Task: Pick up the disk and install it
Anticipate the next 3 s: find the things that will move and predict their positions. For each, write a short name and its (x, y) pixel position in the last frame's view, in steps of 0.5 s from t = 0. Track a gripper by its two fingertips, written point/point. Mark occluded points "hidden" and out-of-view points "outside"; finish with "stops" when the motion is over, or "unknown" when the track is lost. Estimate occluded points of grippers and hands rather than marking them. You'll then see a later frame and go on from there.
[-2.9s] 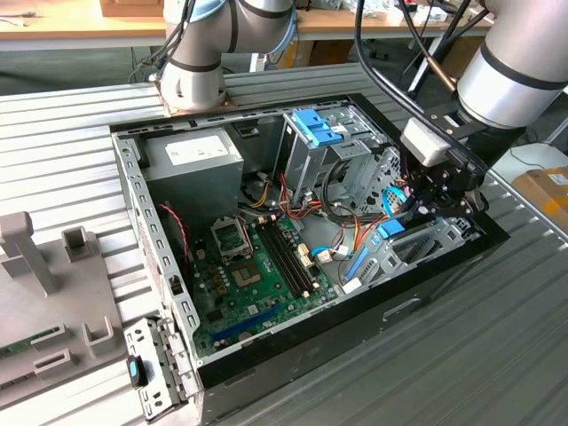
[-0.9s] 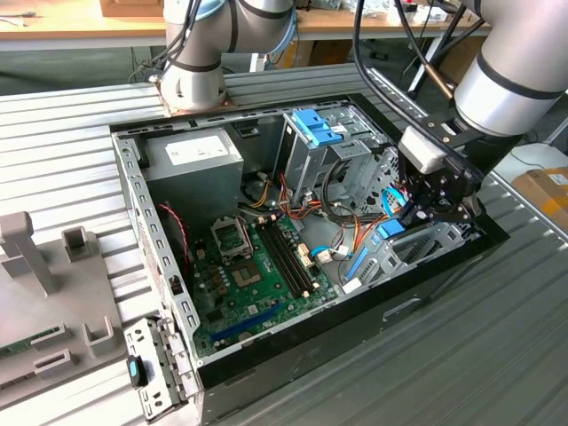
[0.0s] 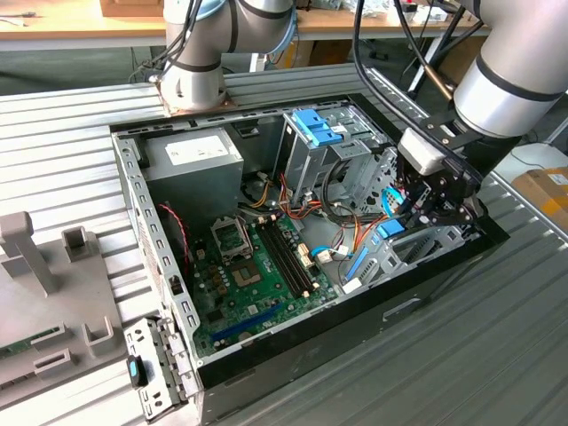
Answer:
gripper: (406, 211)/(415, 222) (410, 204)/(420, 215) (419, 192)/(430, 203) (425, 182)/(436, 194) (426, 183)/(437, 194) (422, 182)/(433, 193) (421, 182)/(432, 194)

